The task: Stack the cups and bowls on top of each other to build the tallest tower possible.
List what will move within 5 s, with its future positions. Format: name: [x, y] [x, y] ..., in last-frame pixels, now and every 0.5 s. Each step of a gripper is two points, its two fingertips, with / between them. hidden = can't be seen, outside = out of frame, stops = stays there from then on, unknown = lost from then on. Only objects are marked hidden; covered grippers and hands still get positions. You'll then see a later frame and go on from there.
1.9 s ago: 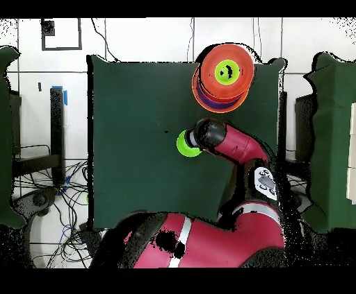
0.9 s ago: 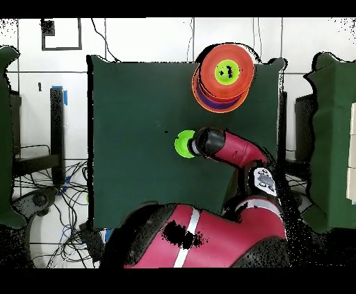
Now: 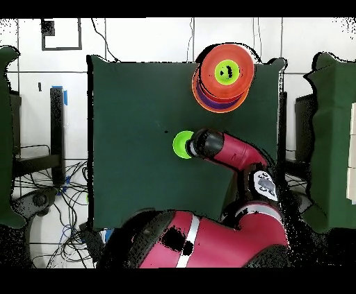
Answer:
green bowl: [186, 145] [186, 145] [182, 146] [171, 149] [167, 148] stops
gripper: [204, 140]/[208, 150] [203, 140]/[206, 149] [196, 139]/[200, 148] [182, 134]/[186, 143] [181, 132]/[185, 141] [183, 131]/[187, 140] [184, 121]/[189, 130] [199, 117]/[205, 126] [210, 122]/[217, 130] [206, 127]/[214, 134] [190, 135]/[199, 141]

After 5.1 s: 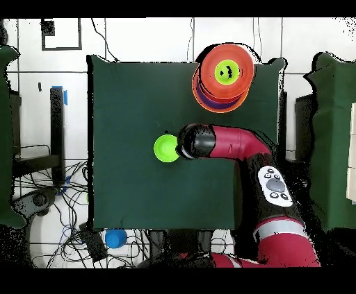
green bowl: [167, 148] [167, 148] [167, 150] [166, 156] [165, 156] [164, 155] [162, 150] [169, 137] [180, 128] [185, 127] [192, 113]
gripper: [190, 135]/[199, 141] [182, 147]/[191, 152] [176, 153]/[186, 157] [170, 157]/[179, 159] [170, 156]/[177, 158] [170, 156]/[177, 158] [172, 152]/[173, 152] [180, 141]/[180, 141] [190, 132]/[190, 132] [194, 135]/[194, 135] [200, 124]/[200, 124]

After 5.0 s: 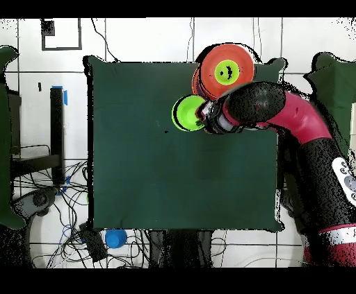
green bowl: [192, 113] [211, 80] [233, 55] [231, 59] [229, 56] [226, 59] [226, 59] [227, 58] [228, 57] [231, 55] [233, 54]
lime green cup: [227, 72] [227, 72] [227, 72] [227, 72] [227, 72] [222, 71] [220, 70] [220, 71] stops
gripper: [200, 124]/[200, 124] [217, 90]/[217, 90] [237, 68]/[237, 68] [236, 70]/[236, 70] [232, 67]/[232, 67] [230, 69]/[230, 69] [230, 68]/[230, 68] [230, 69]/[230, 69] [231, 69]/[231, 69] [234, 66]/[234, 66] [239, 63]/[239, 63]

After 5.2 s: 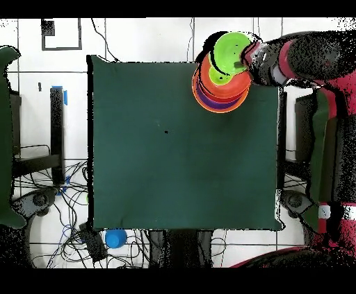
green bowl: [234, 53] [231, 60] [230, 57] [230, 57] [227, 56] [224, 56] [221, 58] [215, 58] [208, 59] [212, 59] [205, 64]
gripper: [239, 63]/[239, 63] [236, 70]/[236, 70] [234, 69]/[234, 69] [235, 66]/[235, 66] [234, 66]/[234, 66] [230, 66]/[230, 66] [227, 67]/[227, 67] [223, 67]/[224, 69] [215, 64]/[223, 73] [218, 68]/[219, 69] [216, 65]/[222, 72]

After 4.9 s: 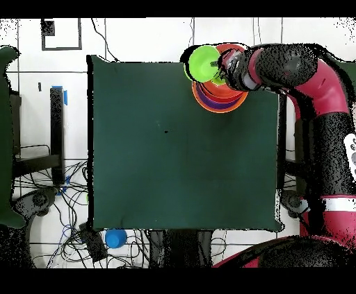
green bowl: [205, 64] [206, 62] [212, 57] [213, 57] [219, 60] [224, 67] [220, 74] [219, 73] [216, 83] [210, 83] [206, 82]
lime green cup: [221, 73] [221, 73] [221, 73] [221, 73] [221, 73] [221, 74] [220, 75] [220, 74] [218, 78] [216, 78] [214, 78]
gripper: [215, 63]/[223, 72] [217, 62]/[224, 72] [221, 67]/[221, 67] [221, 67]/[221, 67] [227, 69]/[227, 69] [234, 76]/[234, 76] [228, 83]/[228, 83] [228, 80]/[228, 80] [222, 75]/[230, 84] [219, 73]/[228, 81] [222, 68]/[231, 76]

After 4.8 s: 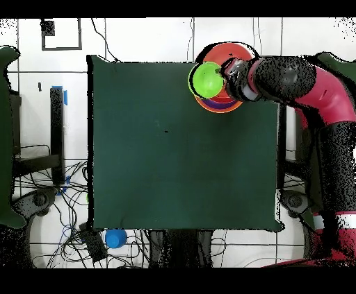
green bowl: [208, 80] [202, 85] [198, 94] [139, 133] [113, 150] stops
gripper: [221, 70]/[229, 79] [224, 64]/[234, 72] [225, 60]/[235, 68] [226, 60]/[235, 69] [225, 60]/[235, 69] [221, 60]/[232, 68] [212, 58]/[223, 66] [217, 55]/[228, 62] [221, 60]/[232, 67] [217, 66]/[228, 73] [214, 71]/[225, 78]

